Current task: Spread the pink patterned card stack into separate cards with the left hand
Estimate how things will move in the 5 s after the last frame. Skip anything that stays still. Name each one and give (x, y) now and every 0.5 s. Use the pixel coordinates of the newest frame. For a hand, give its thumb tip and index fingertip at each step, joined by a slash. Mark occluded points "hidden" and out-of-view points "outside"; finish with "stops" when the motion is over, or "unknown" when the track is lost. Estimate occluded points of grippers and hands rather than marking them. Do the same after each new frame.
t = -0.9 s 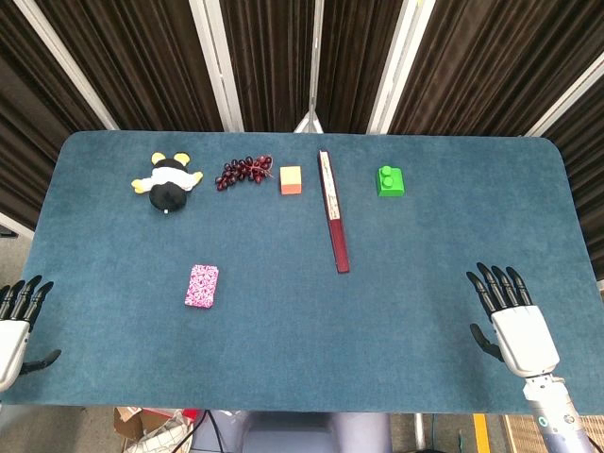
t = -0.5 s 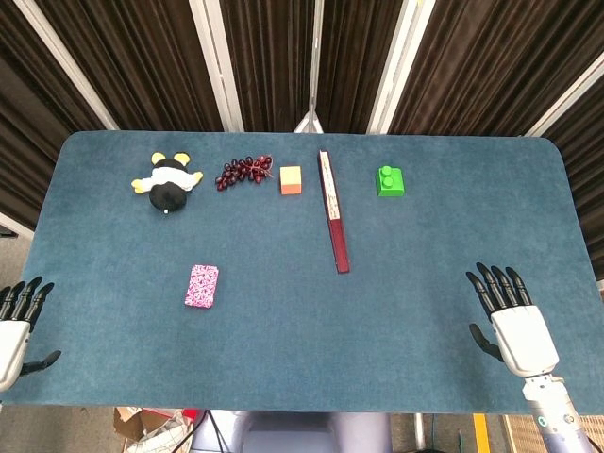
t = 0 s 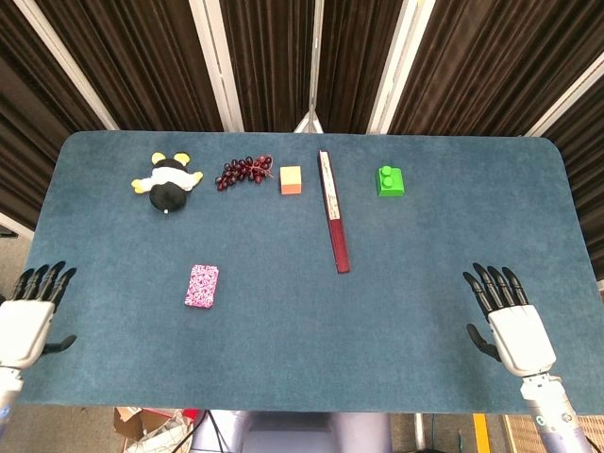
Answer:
pink patterned card: (202, 286) (202, 286) (202, 286) (202, 286) (204, 285) (202, 307) (206, 337) (208, 344) stops
left robot hand: (75, 337)/(75, 270) (120, 316)/(126, 252) (182, 313)/(192, 260) (193, 311)/(203, 263) (201, 308)/(210, 261) (196, 331)/(211, 282) (197, 363)/(220, 304) (191, 339)/(206, 278) (192, 312)/(199, 256) (199, 309)/(207, 260) (200, 310)/(209, 264)

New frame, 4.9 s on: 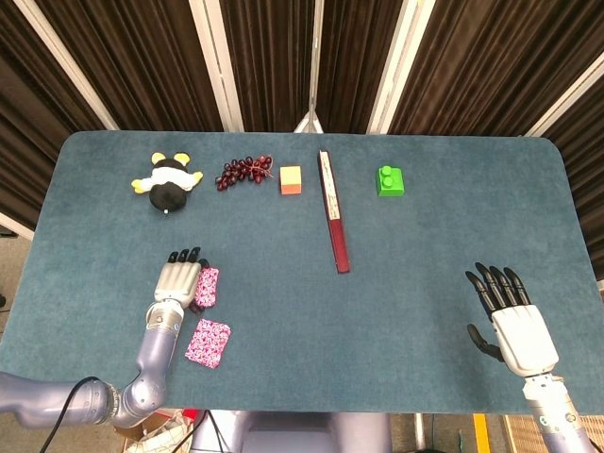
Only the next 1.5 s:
pink patterned card: (202, 286) (208, 286) (169, 299) (145, 322)
left robot hand: (199, 310)/(208, 264) (205, 310)/(213, 263) (166, 325)/(176, 277) (135, 347)/(146, 284)

